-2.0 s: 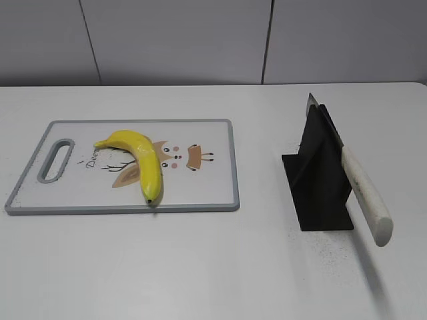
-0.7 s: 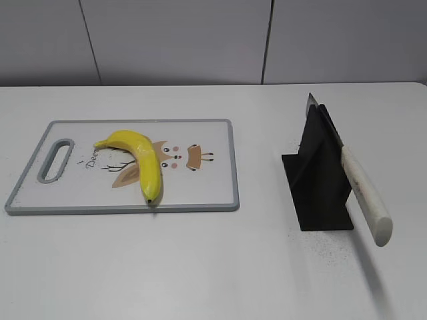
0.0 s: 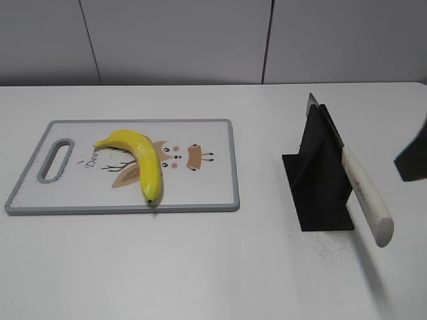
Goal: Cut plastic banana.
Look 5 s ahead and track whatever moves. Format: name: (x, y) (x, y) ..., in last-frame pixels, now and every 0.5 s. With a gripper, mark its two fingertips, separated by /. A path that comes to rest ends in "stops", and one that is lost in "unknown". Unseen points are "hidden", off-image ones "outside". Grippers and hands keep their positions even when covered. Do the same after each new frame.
white-handled knife: (350, 167) (350, 167) (352, 167) (361, 122) (370, 77) (364, 4) hidden (248, 3) (198, 33) (168, 53) (161, 71)
robot's left gripper: outside outside outside outside outside outside outside outside outside/(45, 10) (86, 43)/(86, 71) (90, 66)/(90, 71)
robot's right gripper: outside (345, 190)/(386, 186) (346, 210)/(359, 210) (363, 183)/(378, 184) (381, 97)/(398, 97) outside outside outside (238, 32)/(240, 24) (204, 53)/(204, 46) (201, 56)/(202, 49)

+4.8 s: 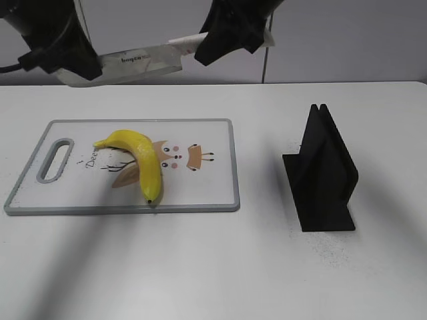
white-handled knife: (160, 60) (162, 88) (168, 133) (165, 132) (161, 90) (162, 66) (173, 51) (196, 32) (252, 7) (314, 22) (353, 71)
robot's left gripper: (91, 51)/(92, 72) (91, 85)/(91, 86) (108, 160)/(108, 162) (107, 154)/(107, 155) (96, 108)/(96, 109) (78, 77)/(78, 78) (77, 19)/(90, 62) outside/(70, 5) outside outside outside
robot's right gripper: (202, 56)/(202, 49) (201, 68)/(202, 61) (211, 159)/(213, 152) (209, 141)/(210, 134) (205, 93)/(207, 84) (200, 66)/(203, 56) (209, 61)/(211, 54) (218, 52)/(222, 46) (242, 6)/(250, 2) (312, 16)/(324, 13) (362, 79)/(376, 78)

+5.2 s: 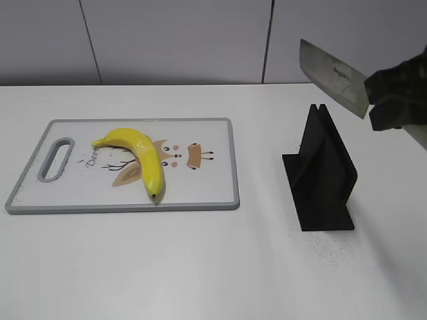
white-handled knife: (368, 97) (373, 116) (369, 127) (364, 132) (367, 133) (362, 138) (356, 147) (351, 153) (349, 157) stops
robot's right gripper: (380, 110)/(395, 109) (402, 145)/(417, 146) (386, 134)/(401, 135) (361, 140)/(374, 141) (364, 142)/(377, 143) (357, 145)/(370, 146) (351, 155)/(364, 156) (336, 157)/(361, 159) (339, 117)/(392, 111) (418, 172)/outside outside

